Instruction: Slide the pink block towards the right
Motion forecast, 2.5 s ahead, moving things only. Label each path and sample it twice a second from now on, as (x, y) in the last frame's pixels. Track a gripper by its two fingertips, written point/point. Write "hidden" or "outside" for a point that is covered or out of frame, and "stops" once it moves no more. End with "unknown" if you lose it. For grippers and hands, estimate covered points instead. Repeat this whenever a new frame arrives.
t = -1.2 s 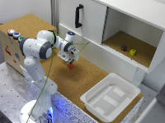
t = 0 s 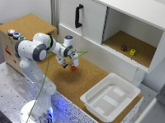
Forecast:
pink block: (74, 68) (75, 70) (77, 72) (78, 74) stops
gripper: (73, 63)/(73, 63) (75, 65)/(75, 65) (78, 67)/(78, 67) (81, 69)/(81, 69) (84, 69)/(84, 69) (83, 69)/(83, 69)

